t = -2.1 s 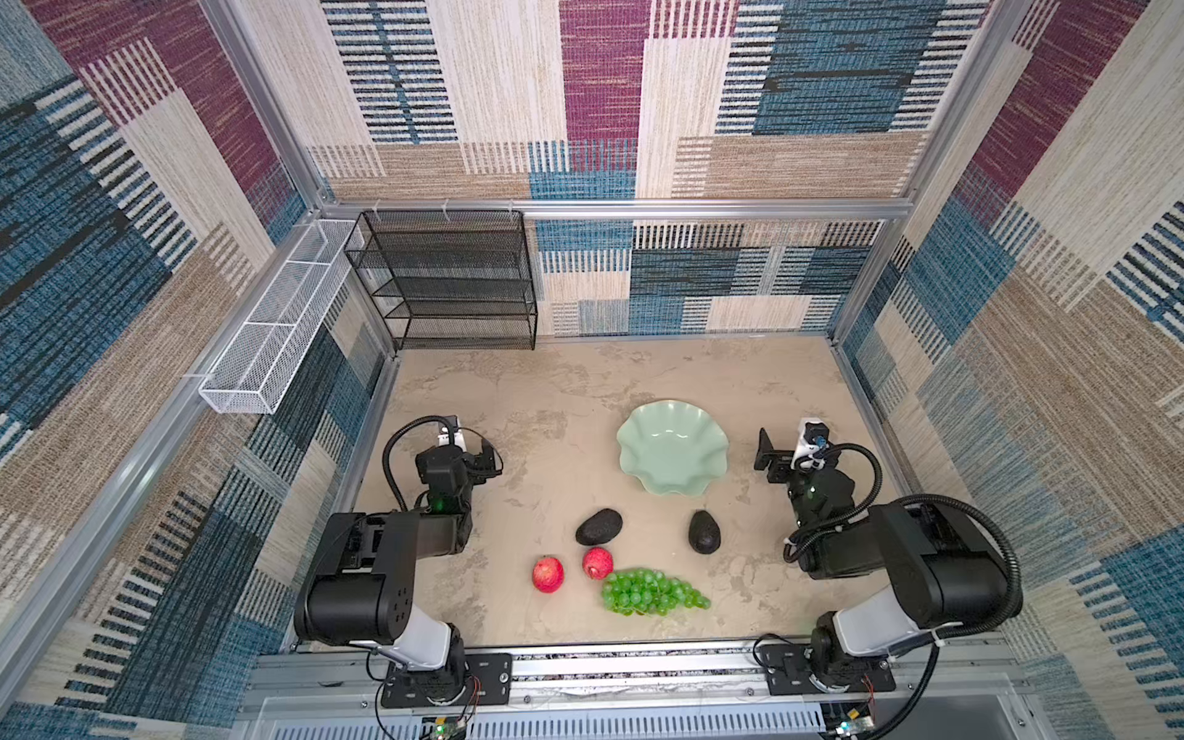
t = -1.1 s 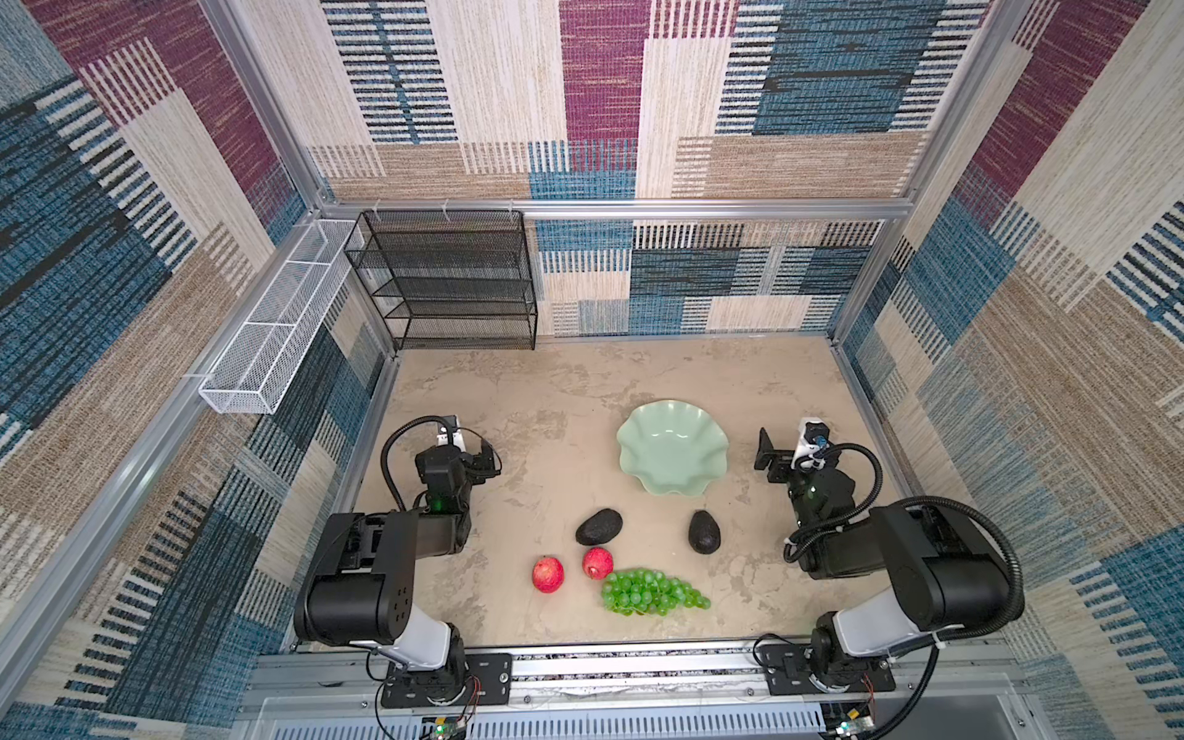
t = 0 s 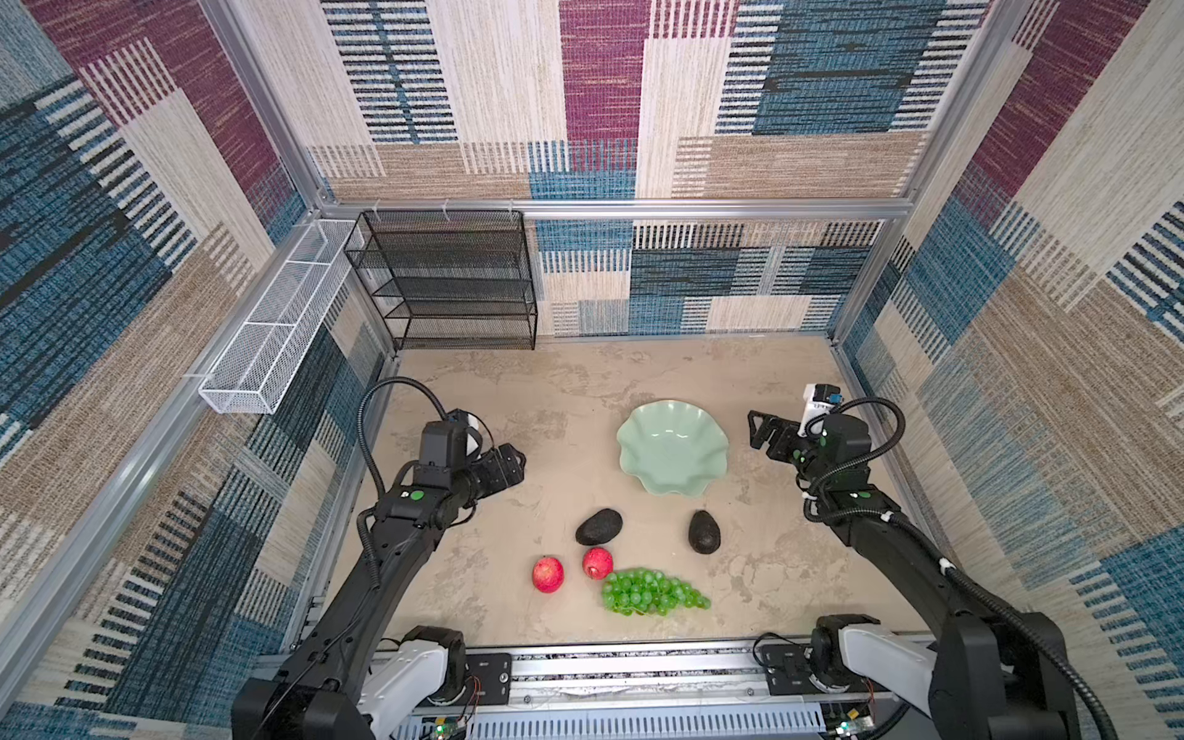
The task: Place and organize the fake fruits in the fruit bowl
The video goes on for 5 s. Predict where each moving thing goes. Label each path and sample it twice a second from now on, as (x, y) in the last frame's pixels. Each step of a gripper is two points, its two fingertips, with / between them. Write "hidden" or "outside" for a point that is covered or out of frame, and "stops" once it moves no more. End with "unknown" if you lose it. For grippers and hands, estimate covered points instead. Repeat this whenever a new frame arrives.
red apple: (548, 573) (548, 573) (548, 573) (558, 545) (616, 441) (648, 440) stops
robot's left gripper: (488, 473)/(524, 458) (518, 553)/(558, 542) (527, 574)/(563, 568) (542, 543)/(567, 539) (612, 433)/(636, 436) (647, 434)/(669, 439) (647, 440)/(674, 445) (647, 416)/(681, 421) (569, 399)/(609, 400) (505, 431)/(547, 425) (496, 437)/(537, 429)
robot's right gripper: (750, 413)/(790, 424) (742, 414)/(780, 423) (741, 416)/(778, 425) (739, 417)/(776, 426) (742, 417)/(779, 425) (741, 425)/(779, 434) (741, 427)/(779, 436) (722, 442)/(760, 448) (695, 501)/(734, 506) (683, 533)/(720, 538) (701, 528)/(721, 532)

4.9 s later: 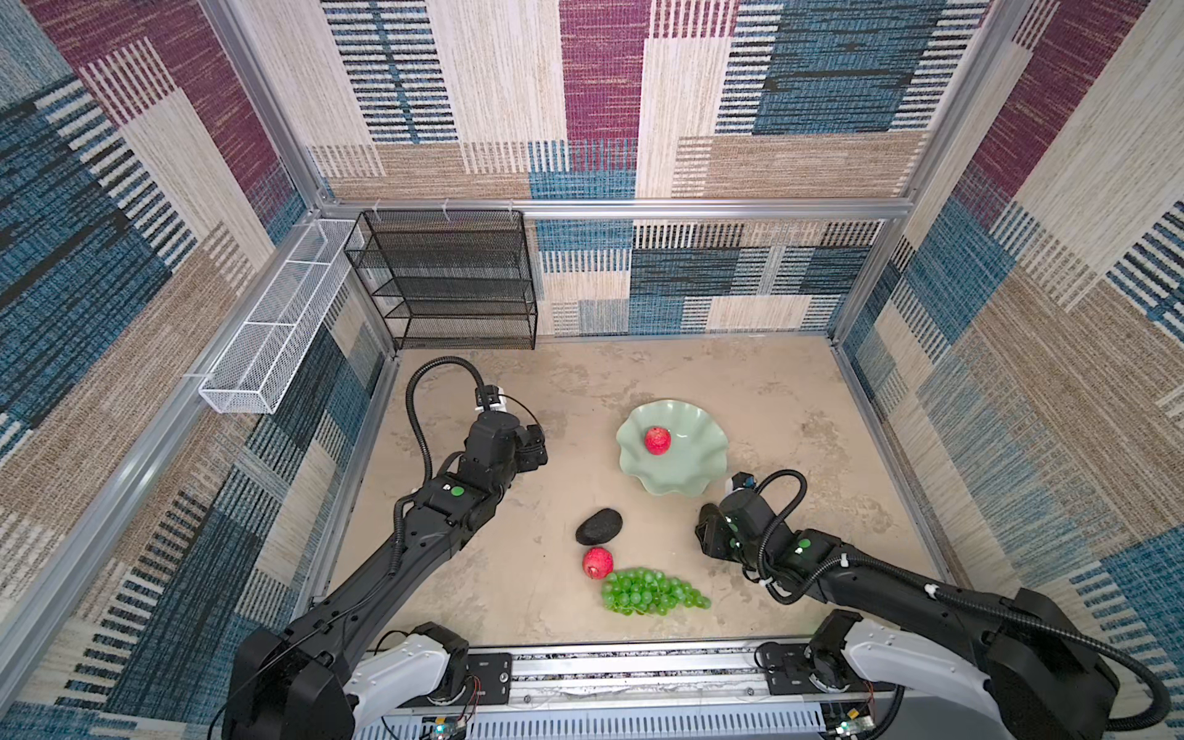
dark avocado: (710, 525) (720, 477) (675, 448) (681, 453) (673, 457) stops
dark avocado: (598, 527) (598, 527) (598, 527) (598, 527) (598, 527) (598, 527) (598, 527) (596, 525) (603, 490) (672, 425) (694, 440)
robot's left gripper: (497, 437)/(538, 429) (488, 446)/(528, 436) (485, 453)/(525, 443) (497, 460)/(536, 452) (511, 459)/(548, 453) (550, 472)/(582, 473) (577, 512)/(612, 524) (583, 519)/(611, 531) (591, 485)/(616, 496) (660, 421)/(684, 433) (685, 437)/(709, 445)
robot's right gripper: (698, 531)/(719, 535) (704, 485)/(728, 488) (662, 452)/(684, 452) (667, 459)/(688, 459) (659, 458)/(687, 459) (656, 424)/(697, 424) (668, 423)/(710, 422) (674, 425)/(715, 425) (682, 424)/(722, 425) (719, 433)/(758, 440) (731, 450)/(767, 462)

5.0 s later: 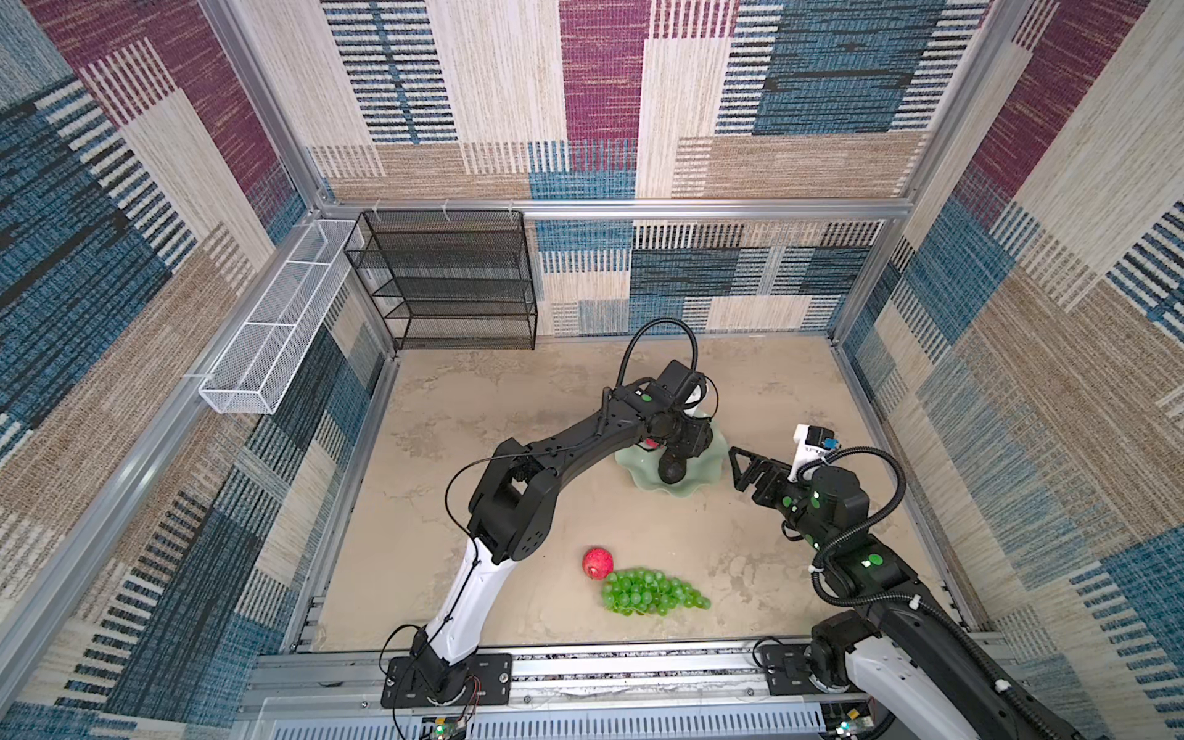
red apple: (598, 562) (598, 562) (598, 562) (598, 562) (598, 562) (594, 564) (599, 538) hidden hidden hidden (681, 427)
robot's left gripper: (685, 437)/(709, 445) (683, 441)/(713, 449) (653, 408)/(686, 414) (503, 439)/(539, 431) (469, 460)/(505, 445) (461, 465)/(497, 449) (456, 468)/(491, 451) (459, 468)/(494, 451) stops
robot's right gripper: (731, 450)/(767, 462) (730, 451)/(766, 463) (718, 445)/(756, 450) (614, 508)/(645, 490) (577, 571)/(603, 544) (579, 566)/(598, 548) (595, 508)/(614, 497) (666, 423)/(686, 420) (672, 418)/(692, 416) (668, 411)/(697, 409) (631, 536)/(653, 499)

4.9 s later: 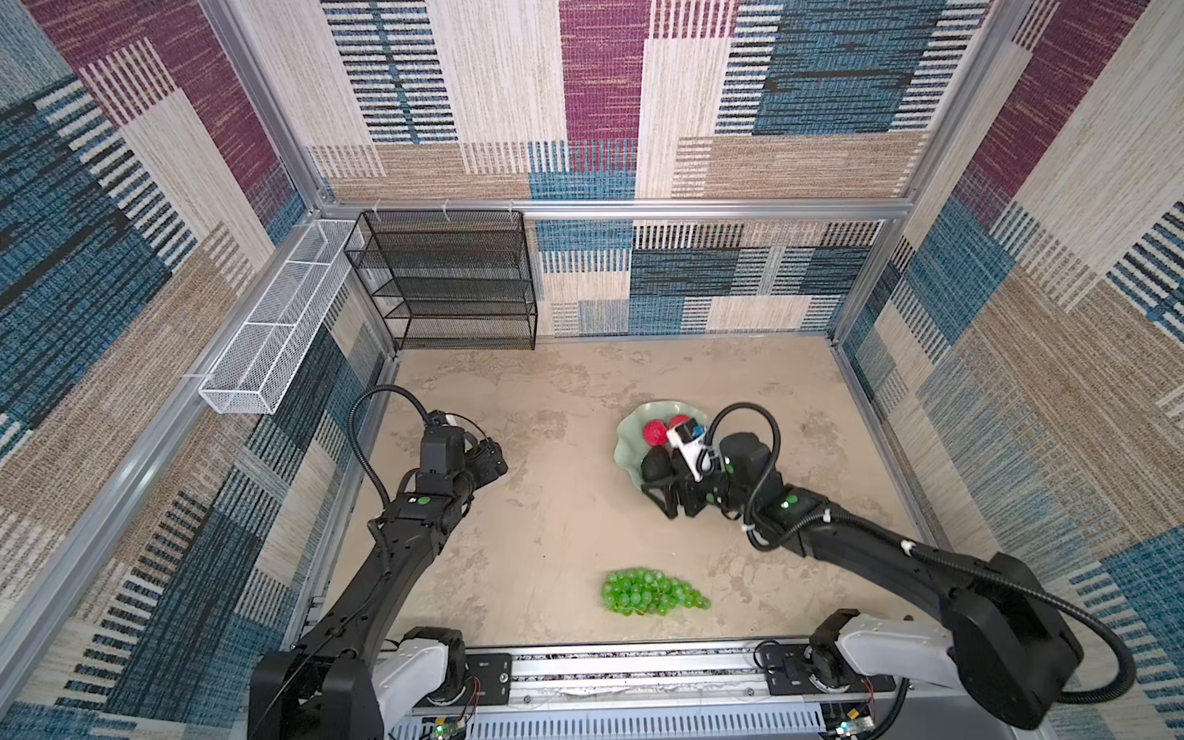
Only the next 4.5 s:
green grape bunch: (651, 592) (651, 592) (651, 594) (661, 591) (670, 578) (675, 511) (683, 462) (683, 449) (677, 449) (670, 448)
robot's left gripper: (464, 465)/(498, 447) (469, 462)/(501, 444) (472, 455)/(504, 439) (471, 454)/(503, 438) (470, 453)/(502, 437) (470, 450)/(502, 434) (469, 450)/(502, 434) (467, 447)/(499, 430) (453, 445)/(497, 429) (432, 460)/(479, 452)
robot's right gripper: (642, 489)/(672, 465) (616, 613)/(628, 561) (610, 620)/(631, 575) (592, 593)/(620, 552) (627, 540)/(632, 536) (629, 471)/(635, 468) (660, 404)/(667, 401) (643, 416)/(659, 410) (642, 401)/(680, 386) (756, 417)/(807, 422)

